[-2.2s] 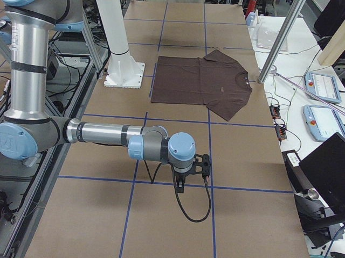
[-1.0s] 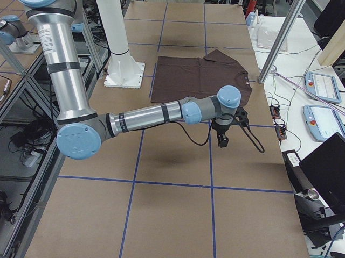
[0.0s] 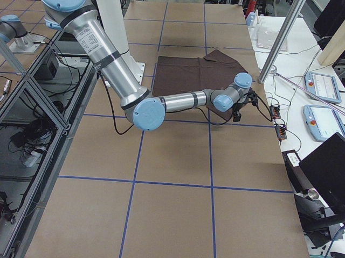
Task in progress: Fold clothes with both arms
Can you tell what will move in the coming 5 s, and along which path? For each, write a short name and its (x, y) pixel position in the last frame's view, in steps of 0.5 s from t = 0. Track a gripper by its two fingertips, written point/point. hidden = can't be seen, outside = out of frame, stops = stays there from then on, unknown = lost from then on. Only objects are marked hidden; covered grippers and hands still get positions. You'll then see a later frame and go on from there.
robot's left gripper: outside/(213, 0) outside outside outside outside outside outside outside outside/(216, 3) (214, 24)/(215, 28) (213, 42)/(215, 46)
robot's right gripper: (231, 109)/(234, 121) (227, 110)/(230, 121) (226, 114)/(229, 124) (227, 116)/(228, 123) (228, 116)/(228, 117) (232, 102)/(232, 102) (228, 83)/(228, 84) (223, 79)/(224, 82) (222, 77)/(225, 86) (217, 76)/(218, 87) (210, 75)/(212, 87)

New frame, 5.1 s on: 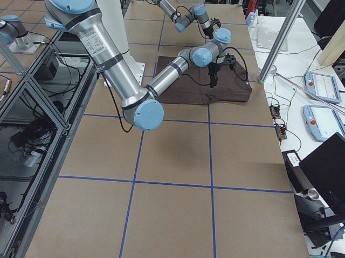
robot's left gripper: (214, 43)/(216, 48) (215, 46)/(218, 51) (216, 47)/(219, 52) (216, 47)/(219, 52) (216, 48)/(218, 53) (216, 49)/(218, 53) (217, 51)/(218, 53) (220, 51)/(220, 51) (223, 56)/(223, 56) (224, 64)/(224, 64) (222, 66)/(223, 67)

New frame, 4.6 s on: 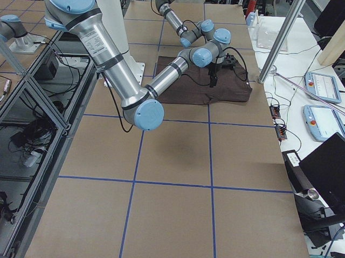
robot's left gripper: (224, 65)/(224, 65) (222, 66)/(223, 68) (212, 62)/(215, 65) (203, 47)/(203, 51) (198, 37)/(198, 41) (197, 37)/(197, 41) (197, 36)/(197, 40) (197, 36)/(197, 40) (197, 36)/(197, 39) (197, 36)/(197, 40) (185, 39)/(187, 43)
robot's right gripper: (210, 75)/(211, 87) (209, 76)/(211, 87) (201, 76)/(202, 88) (187, 75)/(184, 86) (170, 90)/(166, 101) (160, 95)/(157, 105) (157, 95)/(153, 105) (155, 98)/(153, 104) (153, 100)/(153, 102) (154, 99)/(153, 99) (158, 93)/(157, 93)

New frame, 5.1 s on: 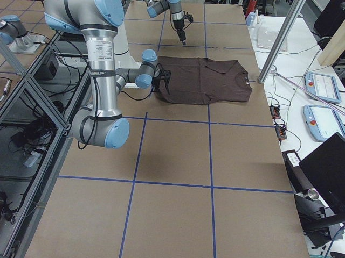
brown T-shirt: (202, 81) (202, 80) (202, 80) (202, 80) (203, 80) (202, 80) (197, 78) (192, 75) (195, 76) (198, 76) (202, 76)
robot's left gripper: (181, 42)/(184, 46) (166, 50)/(170, 55) (160, 53)/(163, 58) (159, 54)/(163, 59) (160, 56)/(162, 58) (161, 57)/(161, 57) (160, 52)/(160, 52) (150, 45)/(150, 45) (152, 41)/(152, 41) (173, 37)/(173, 37) (193, 39)/(193, 39)
robot's right gripper: (158, 91)/(158, 92) (160, 87)/(160, 87) (161, 86)/(161, 86) (162, 86)/(162, 86) (162, 85)/(162, 85) (163, 85)/(163, 85) (160, 82)/(160, 83) (144, 79)/(144, 79) (146, 76)/(146, 77) (174, 75)/(174, 76) (201, 81)/(201, 81)

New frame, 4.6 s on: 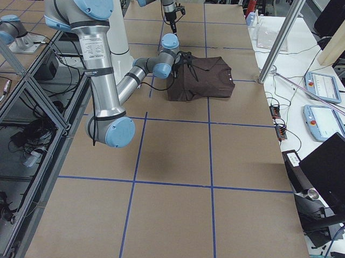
brown T-shirt: (198, 76) (203, 76) (207, 76) (208, 76) stops
robot's left gripper: (176, 37)/(176, 37) (194, 40)/(194, 40) (207, 43)/(207, 43) (214, 45)/(214, 45) (217, 46)/(217, 46) (220, 47)/(220, 47) (221, 47)/(221, 47) (221, 47)/(222, 48) (220, 44)/(223, 49) stops
robot's right gripper: (177, 76)/(177, 76) (203, 81)/(203, 82) (222, 82)/(222, 83) (230, 87)/(230, 88) (232, 88)/(232, 88) (233, 89)/(233, 89) (233, 88)/(234, 88) (233, 87)/(233, 88) (229, 84)/(230, 92) (205, 89)/(205, 101) (193, 91)/(192, 102)

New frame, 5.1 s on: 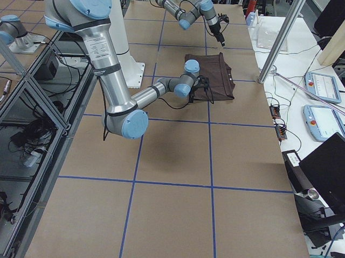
brown T-shirt: (210, 77) (207, 78) (205, 80) (202, 82) (189, 86) (175, 91) (168, 94) (168, 94) (168, 94) (168, 94) (171, 92)
robot's left gripper: (219, 42)/(223, 46) (219, 42)/(223, 46) (219, 41)/(223, 46) (219, 41)/(223, 45) (217, 41)/(221, 45) (212, 44)/(216, 48) (187, 56)/(192, 60) (170, 64)/(175, 68) (170, 65)/(174, 69) (173, 66)/(174, 67) (177, 65)/(177, 65)
robot's right gripper: (193, 91)/(192, 102) (194, 93)/(193, 101) (193, 98)/(193, 98) (179, 99)/(179, 99) (143, 100)/(143, 100) (134, 92)/(134, 96) (156, 75)/(155, 88) (168, 72)/(168, 85) stops

